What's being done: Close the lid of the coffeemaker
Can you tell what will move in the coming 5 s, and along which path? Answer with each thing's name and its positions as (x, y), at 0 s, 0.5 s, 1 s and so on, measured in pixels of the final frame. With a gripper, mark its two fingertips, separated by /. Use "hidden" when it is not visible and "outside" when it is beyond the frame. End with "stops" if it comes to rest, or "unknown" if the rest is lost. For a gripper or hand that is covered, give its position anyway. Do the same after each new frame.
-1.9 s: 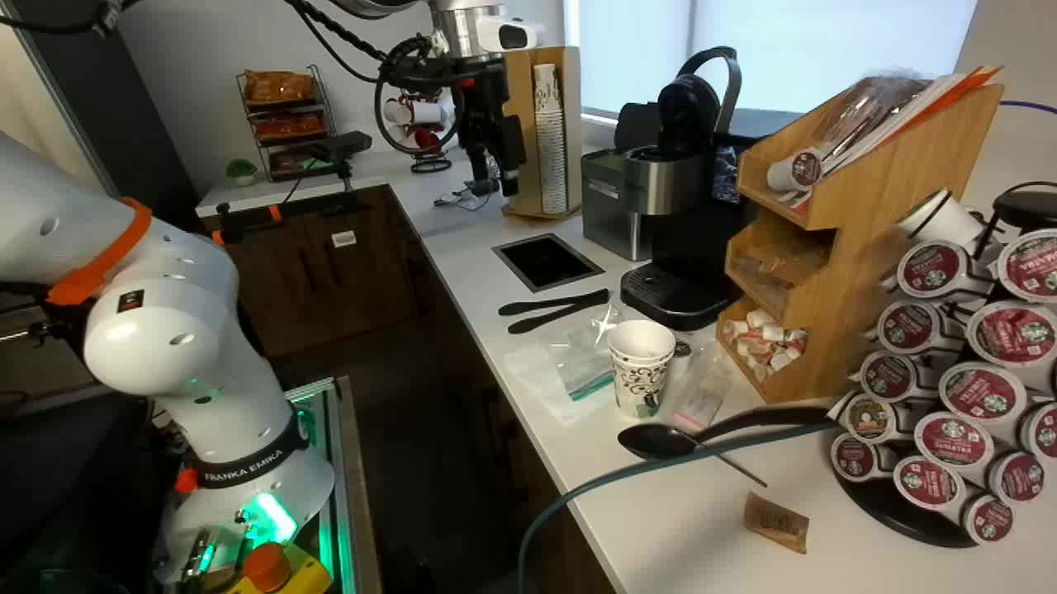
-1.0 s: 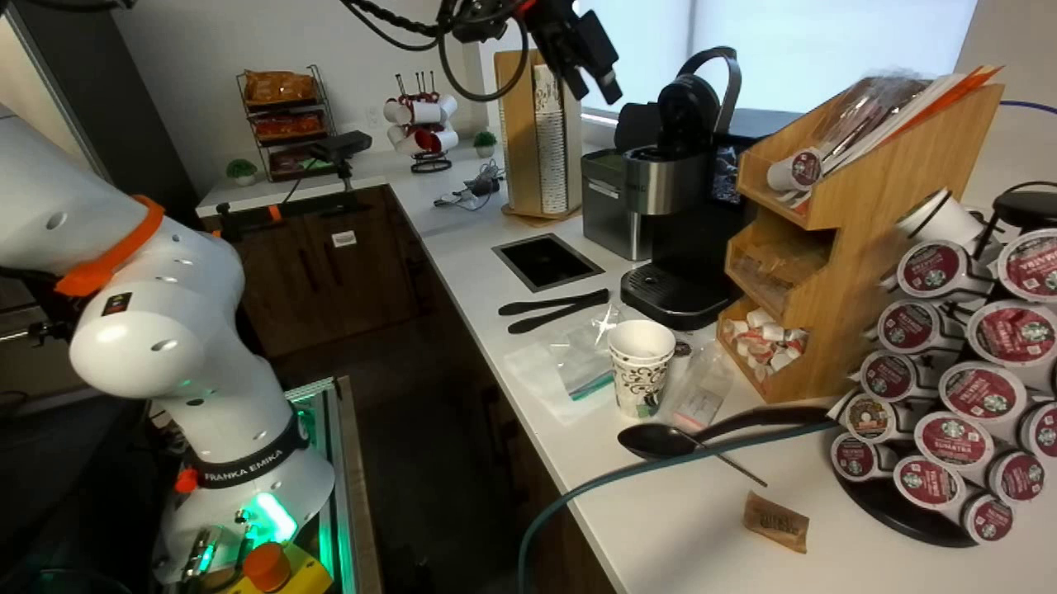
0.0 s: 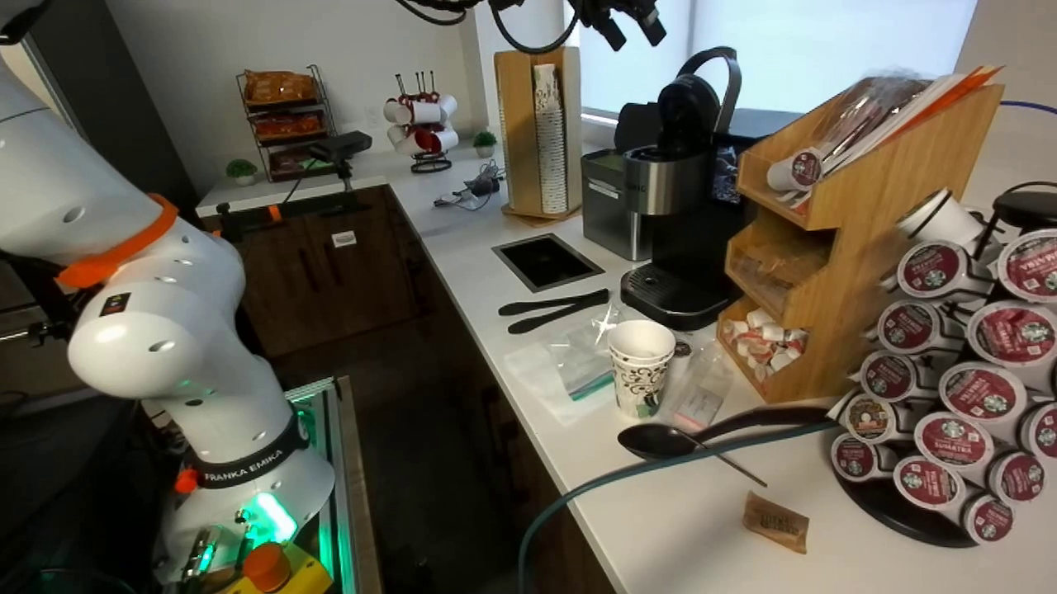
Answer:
black two-finger gripper: (619, 48)/(657, 41) outside outside outside outside outside outside (726, 43)/(768, 41) (709, 44)/(751, 41) (662, 64)/(702, 61) (609, 86)/(649, 84)

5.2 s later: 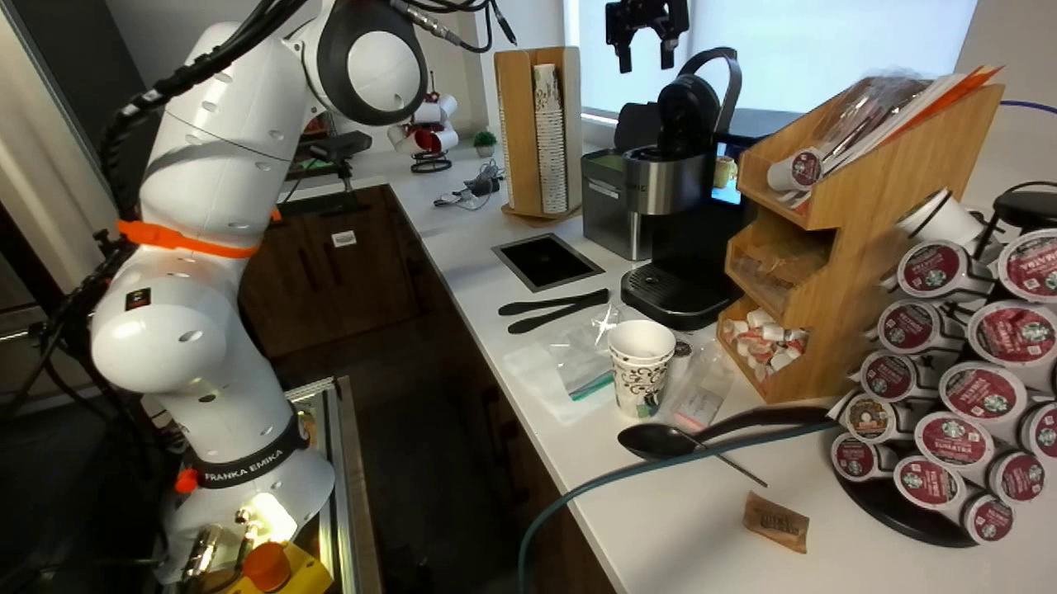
black coffeemaker lid with handle: (697, 99) (697, 99) (697, 99) (697, 99) (697, 99) (697, 99) (695, 100) (680, 108) (666, 124) (665, 126) (665, 132)
black two-finger gripper: (626, 71)/(667, 68) (675, 17)/(721, 4) (694, 20)/(738, 7) (702, 34)/(749, 30) (700, 45)/(743, 47) (699, 49)/(742, 53) (696, 56)/(738, 61) (658, 58)/(702, 68) (609, 76)/(651, 91) (609, 81)/(650, 96) (604, 98)/(639, 117)

